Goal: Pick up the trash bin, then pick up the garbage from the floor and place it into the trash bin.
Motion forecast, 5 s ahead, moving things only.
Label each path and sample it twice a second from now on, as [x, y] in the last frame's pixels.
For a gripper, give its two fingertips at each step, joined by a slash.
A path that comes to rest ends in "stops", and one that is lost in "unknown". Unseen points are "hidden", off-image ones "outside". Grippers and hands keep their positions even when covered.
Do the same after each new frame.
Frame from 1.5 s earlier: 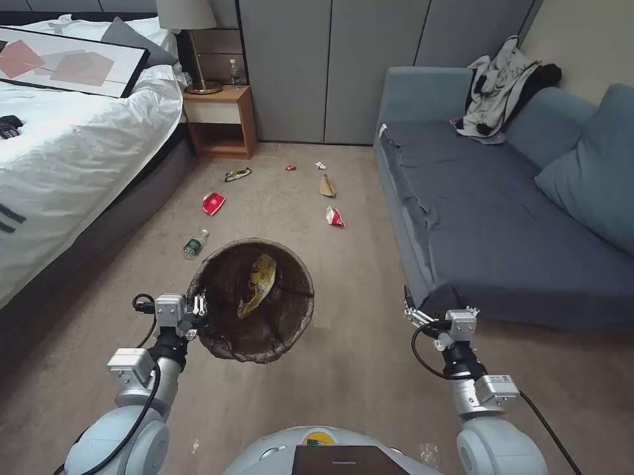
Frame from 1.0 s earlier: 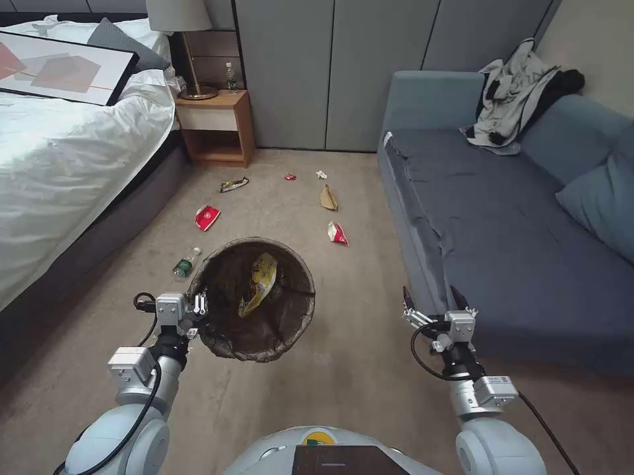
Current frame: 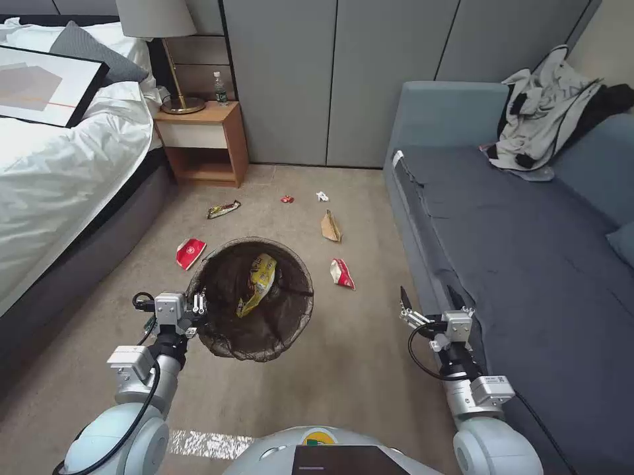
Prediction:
trash bin with dark liner: [252, 299] [250, 296] [248, 294] [244, 290] [239, 286] [239, 285] [243, 286] [247, 288] stops
red and white paper carton: [342, 274] [344, 286] [346, 298] [348, 306] [348, 306] [348, 306] [348, 306] [348, 306] [346, 305] [343, 301] [341, 289]
brown paper bag: [331, 228] [332, 236] [334, 244] stops
robot's left gripper: [206, 273]/[207, 273] [206, 273]/[207, 273] [203, 271]/[204, 271] [195, 266]/[196, 266] [189, 263]/[190, 263] [191, 261]/[192, 261] [198, 262]/[199, 261] stops
robot's right gripper: [447, 287]/[402, 289] [443, 287]/[399, 289] [433, 287]/[391, 292] [406, 278]/[369, 285] [378, 285]/[348, 292] [361, 292]/[335, 297] [360, 298]/[335, 302] [356, 301]/[331, 305] [349, 299]/[326, 304] [341, 301]/[331, 303] [337, 301]/[337, 301]

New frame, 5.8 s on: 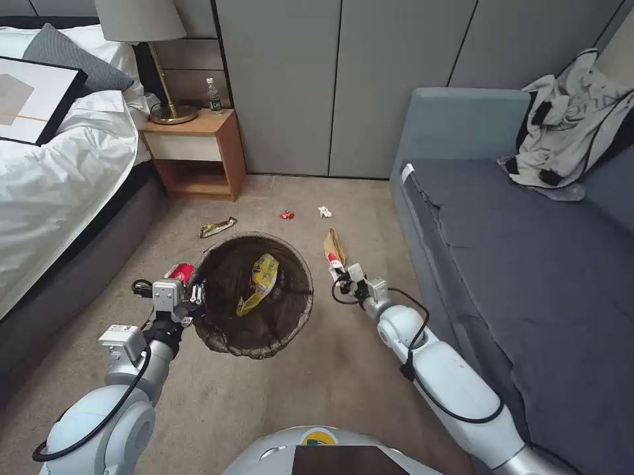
trash bin with dark liner: [251, 295] [252, 300] [255, 308] [257, 311] [257, 309] [256, 307] [255, 303] [255, 302] stops
red and white paper carton: [338, 269] [339, 247] [330, 235] [301, 242] [259, 260] [242, 270] [255, 298] [267, 309] [269, 305] [268, 301] [266, 298]
robot's left gripper: [206, 267]/[208, 267] [208, 269]/[209, 269] [213, 278]/[214, 278] [218, 280]/[219, 281] [217, 278]/[218, 278] [215, 277]/[216, 277] [214, 275]/[215, 275] [215, 274]/[216, 274] [216, 274]/[217, 274] [214, 272]/[215, 272] [208, 272]/[209, 272]
robot's right gripper: [334, 264]/[334, 264] [336, 243]/[335, 243] [335, 230]/[335, 231] [298, 229]/[298, 229] [243, 261]/[243, 261] [240, 267]/[240, 267] [249, 258]/[236, 281] [265, 248]/[242, 291] [274, 231]/[248, 275] [336, 218]/[304, 246] [383, 233]/[346, 248]

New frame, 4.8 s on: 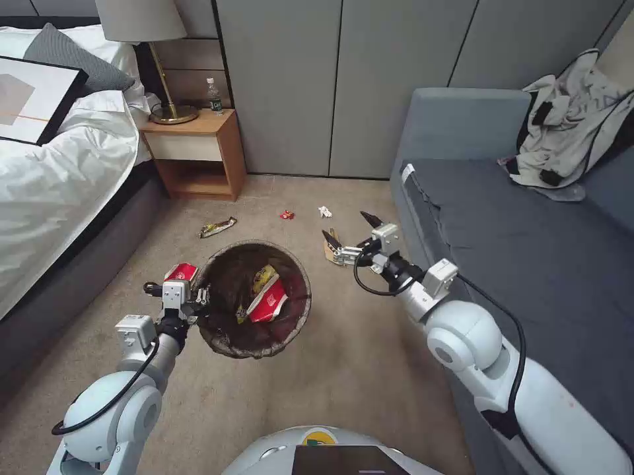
brown paper bag: [335, 248] [335, 248] [335, 248] [335, 253] [336, 265] [338, 278] [341, 293] [343, 312] [343, 318] [344, 324] [345, 331]
robot's right gripper: [367, 218]/[331, 235] [404, 247]/[363, 258] [416, 262]/[373, 270] [421, 259]/[379, 267] [420, 260]/[378, 267] [419, 260]/[377, 267] [417, 259]/[375, 267] [415, 259]/[374, 267] [410, 263]/[370, 272] [393, 277]/[358, 287] [368, 290]/[338, 300]

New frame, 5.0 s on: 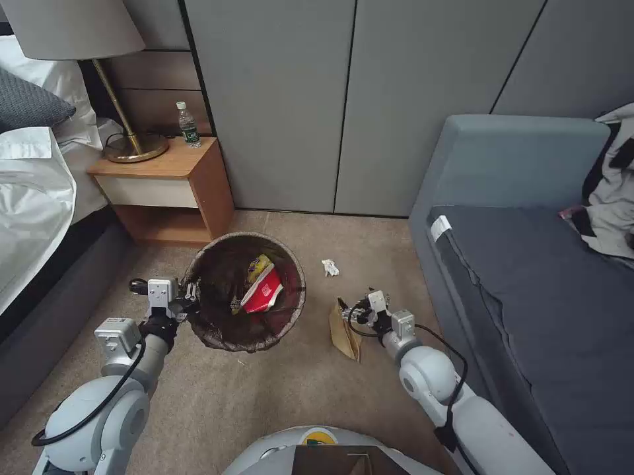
brown paper bag: [345, 331] [345, 331] [345, 331] [345, 331] [345, 331] [342, 331] [340, 331] [341, 327] [340, 292] [336, 249] [304, 242]
robot's right gripper: [368, 290]/[338, 300] [366, 296]/[338, 302] [364, 311]/[337, 317] [358, 321]/[331, 327] [355, 323]/[330, 328] [350, 326]/[334, 329] [341, 329]/[339, 330] [342, 328]/[341, 328] [341, 292]/[341, 292] [343, 256]/[342, 256] [316, 237]/[316, 237]

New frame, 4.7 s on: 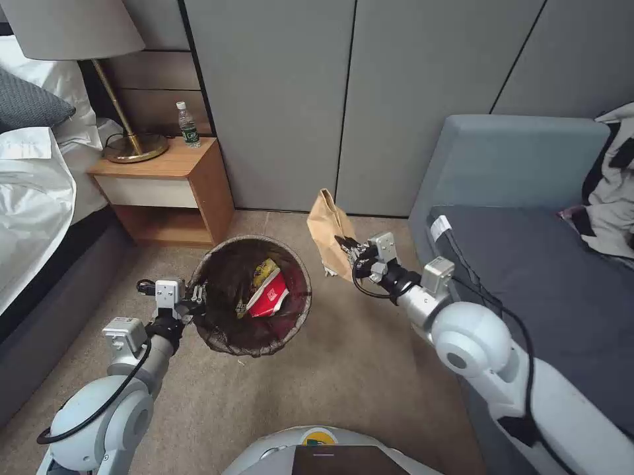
brown paper bag: [333, 236] [284, 246] [266, 262] [256, 278] [248, 292] stops
robot's right gripper: [341, 241]/[341, 241] [295, 247]/[294, 247] [255, 272]/[255, 272] [253, 267]/[246, 274] [262, 256]/[235, 281] [279, 233]/[244, 265] [353, 215]/[316, 233] [413, 249]/[371, 259] [425, 261]/[382, 265] stops

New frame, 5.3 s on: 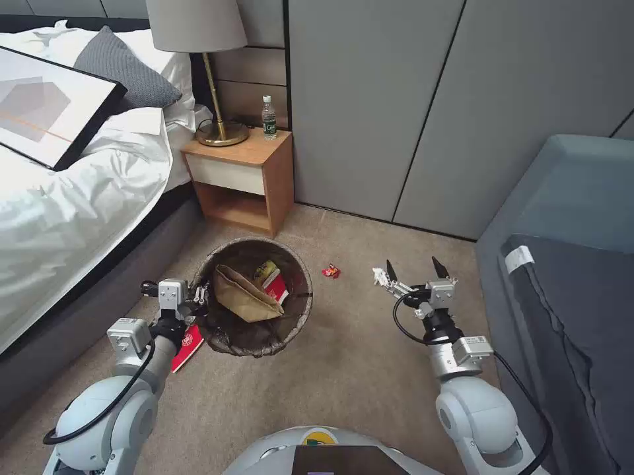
robot's right gripper: [431, 260]/[388, 262] [434, 259]/[392, 260] [433, 260]/[390, 261] [432, 261]/[389, 262] [429, 263]/[387, 266] [430, 281]/[393, 285] [422, 302]/[390, 303] [417, 318]/[387, 320] [407, 324]/[378, 327] [404, 328]/[376, 330] [407, 331]/[379, 330]

